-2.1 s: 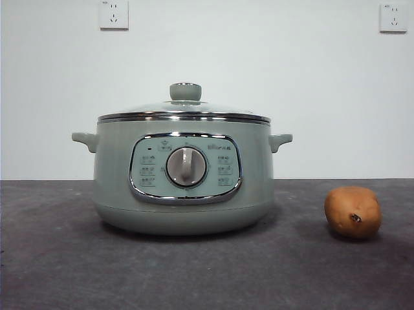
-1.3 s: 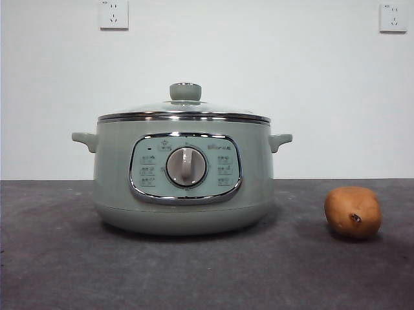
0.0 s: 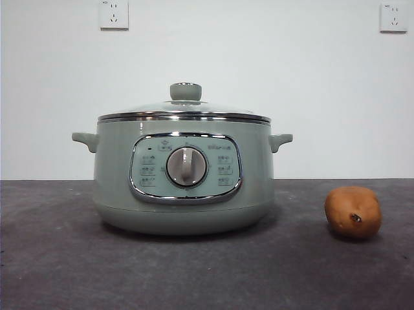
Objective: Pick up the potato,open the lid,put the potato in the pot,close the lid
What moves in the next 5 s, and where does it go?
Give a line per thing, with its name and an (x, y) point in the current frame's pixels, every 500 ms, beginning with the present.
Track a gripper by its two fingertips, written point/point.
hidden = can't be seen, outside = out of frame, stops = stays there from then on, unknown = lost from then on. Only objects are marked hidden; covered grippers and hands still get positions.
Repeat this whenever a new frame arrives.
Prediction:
brown potato: (353, 212) (353, 212) (353, 212) (353, 212) (353, 212) (361, 209) (390, 165) (409, 80) (413, 58) (413, 59) (413, 53)
left gripper: outside outside (29, 68)/(1, 97) (63, 64)/(22, 96) (71, 70)/(23, 107) (84, 66)/(35, 103) (155, 51)/(109, 82) (206, 72)/(160, 91) (210, 86)/(171, 96) (203, 92)/(175, 96) (198, 83)/(171, 86)
right gripper: outside outside (387, 57)/(412, 83) (319, 82)/(387, 131) (311, 171)/(389, 182) (326, 213)/(399, 216) (368, 175)/(412, 170) (402, 85)/(413, 83) outside outside outside

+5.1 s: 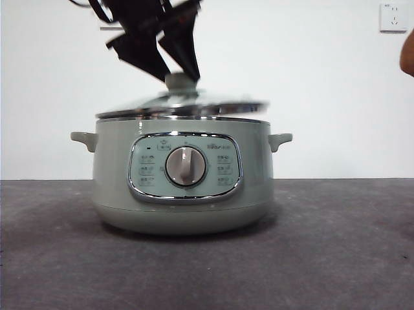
brown potato: (413, 52) (341, 44) (202, 96) hidden hidden hidden hidden hidden hidden hidden hidden
glass pot lid with green knob: (182, 99) (127, 82) (52, 83) (38, 82) (44, 84) (87, 83) (144, 87) (171, 98) (179, 105) (183, 106) (183, 107)
left gripper: (197, 81)/(170, 84) (149, 61)/(121, 63) (74, 65)/(48, 65) (60, 65)/(33, 66) (64, 65)/(37, 67) (107, 62)/(79, 65) (165, 66)/(136, 70) (191, 79)/(163, 83) (199, 89)/(172, 92) (201, 92)/(174, 95) (202, 64)/(168, 74)
right gripper: outside (310, 47)/(376, 45) (180, 99)/(219, 109) (167, 150)/(205, 157) (155, 149)/(215, 162) (191, 73)/(256, 82) (315, 19)/(362, 32) outside outside outside outside

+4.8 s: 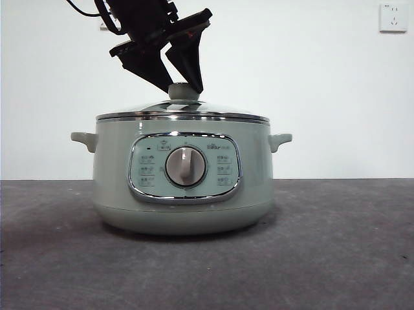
left gripper: (201, 93)/(174, 96) (204, 29)/(160, 46) outside outside outside outside outside outside outside outside outside

